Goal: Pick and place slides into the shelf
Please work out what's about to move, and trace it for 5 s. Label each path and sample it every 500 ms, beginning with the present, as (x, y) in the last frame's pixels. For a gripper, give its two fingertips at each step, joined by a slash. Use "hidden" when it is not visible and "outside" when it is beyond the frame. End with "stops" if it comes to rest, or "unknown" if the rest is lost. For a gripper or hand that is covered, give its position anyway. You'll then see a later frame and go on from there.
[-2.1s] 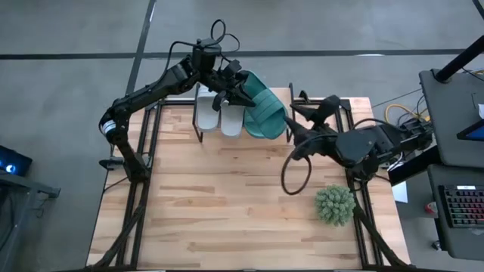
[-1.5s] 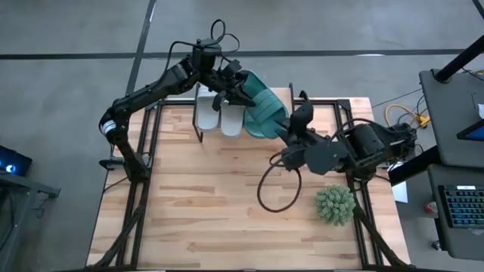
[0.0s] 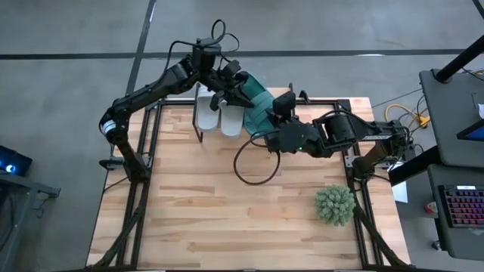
teal slide sandal: (262, 105) (263, 105) (271, 102) (279, 101) (284, 102) (287, 105) (290, 111) (290, 113) (286, 113) (282, 111) (281, 108)
robot's left gripper: (254, 107)/(254, 107) (255, 105)/(254, 106) (255, 97)/(252, 101) (242, 76)/(240, 81) (218, 70)/(215, 76) (212, 77)/(209, 83) (212, 77)/(210, 83) (213, 76)/(211, 82) stops
robot's right gripper: (268, 112)/(267, 110) (268, 110)/(268, 110) (275, 105)/(275, 105) (288, 102)/(288, 102) (295, 105)/(295, 105) (295, 110)/(295, 110) (296, 116)/(296, 116) (291, 120)/(291, 120) (286, 120)/(286, 120) (286, 113)/(286, 113) (281, 114)/(281, 114)

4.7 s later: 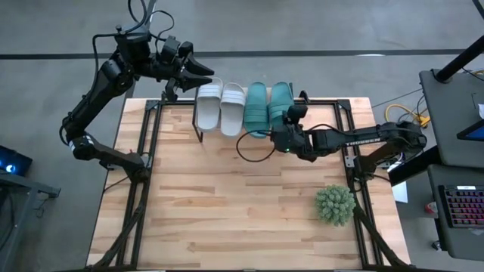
robot's right gripper: (283, 112)/(283, 112) (279, 115)/(279, 115) (283, 111)/(283, 111) (287, 103)/(287, 103) (288, 110)/(288, 110) (287, 116)/(287, 116) (288, 116)/(288, 116) (289, 114)/(289, 114) (288, 115)/(288, 115) (283, 122)/(283, 122) (289, 116)/(289, 116)

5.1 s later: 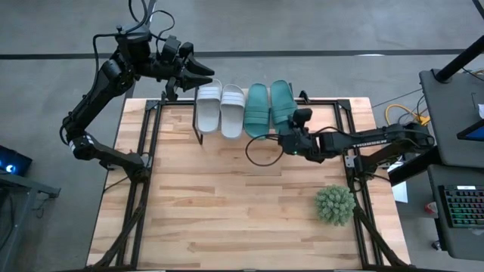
robot's left gripper: (214, 74)/(212, 80) (214, 74)/(212, 80) (214, 74)/(212, 80) (214, 74)/(212, 80) (214, 74)/(212, 80) (214, 74)/(212, 80) (214, 73)/(213, 79) (195, 59)/(195, 60) (171, 74)/(171, 74) (150, 96)/(150, 96) (162, 105)/(162, 105)
robot's right gripper: (288, 117)/(288, 117) (284, 118)/(284, 118) (281, 121)/(281, 121) (279, 121)/(280, 119) (279, 120)/(282, 115) (276, 121)/(280, 116) (267, 118)/(269, 115) (289, 111)/(289, 111) (294, 114)/(294, 114) (292, 115)/(292, 115) (288, 117)/(288, 117)

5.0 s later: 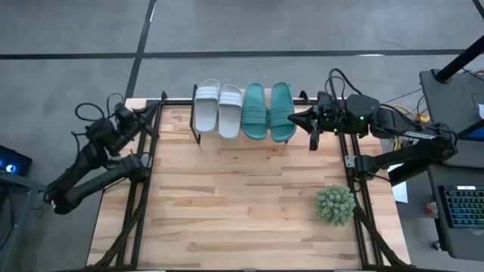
robot's left gripper: (162, 105)/(162, 105) (180, 119)/(180, 119) (186, 139)/(186, 140) (193, 150)/(193, 150) (194, 159)/(194, 159) stops
robot's right gripper: (288, 117)/(288, 117) (284, 117)/(284, 117) (284, 114)/(284, 114) (284, 113)/(284, 113) (283, 116)/(283, 115) (287, 133)/(287, 133) (301, 149)/(301, 149) (318, 152)/(318, 152) (308, 166)/(308, 166) stops

